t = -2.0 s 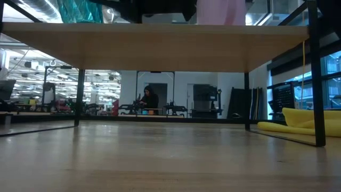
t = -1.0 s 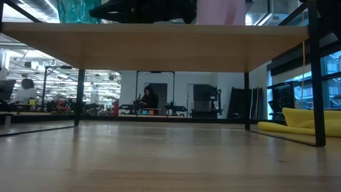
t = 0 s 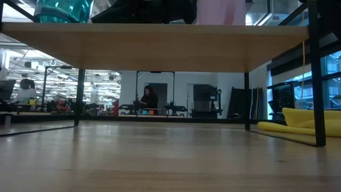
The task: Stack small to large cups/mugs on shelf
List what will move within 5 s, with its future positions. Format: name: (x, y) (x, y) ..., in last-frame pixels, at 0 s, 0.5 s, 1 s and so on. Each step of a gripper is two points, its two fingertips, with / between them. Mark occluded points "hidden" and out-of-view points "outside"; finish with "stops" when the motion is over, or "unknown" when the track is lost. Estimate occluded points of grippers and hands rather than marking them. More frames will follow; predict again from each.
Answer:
teal translucent cup: (65, 5) (64, 5) (58, 5) (57, 5) (57, 5) (57, 5) (57, 5) (57, 5) (59, 5) (67, 6) (74, 7)
black robot gripper: (91, 19)/(96, 21) (92, 19)/(96, 21) (128, 20)/(131, 22) (136, 21)/(140, 23) outside outside outside outside outside outside (63, 5)/(72, 2)

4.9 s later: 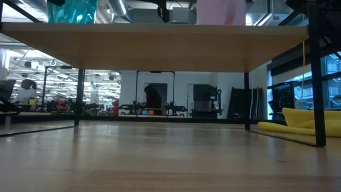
black robot gripper: (59, 4)/(69, 1) (77, 10)/(82, 4) outside (127, 20)/(129, 18) (117, 11)/(121, 12) (110, 3)/(115, 6) (109, 0)/(115, 3) outside outside outside outside

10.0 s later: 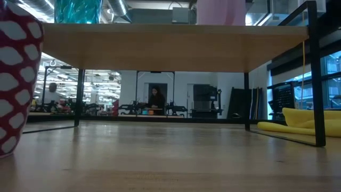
teal translucent cup: (78, 7) (90, 9) (90, 9) (90, 9) (90, 9) stops
red and white patterned mug: (6, 76) (26, 79) stops
wooden shelf with black frame: (160, 56) (169, 58) (169, 58) (169, 58) (169, 58) stops
pink mug: (221, 9) (231, 13) stops

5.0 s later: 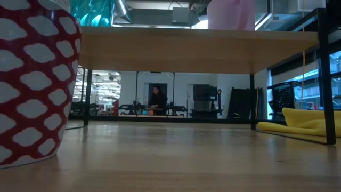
red and white patterned mug: (27, 79) (27, 79) (28, 79) (40, 79) (58, 78) (64, 76) (80, 47) (106, 12) (139, 1) (152, 2) (161, 4)
black robot gripper: outside outside (17, 16)/(45, 22) (41, 31)/(56, 34) (57, 41)/(67, 42) (62, 41)/(71, 42) outside outside outside outside outside

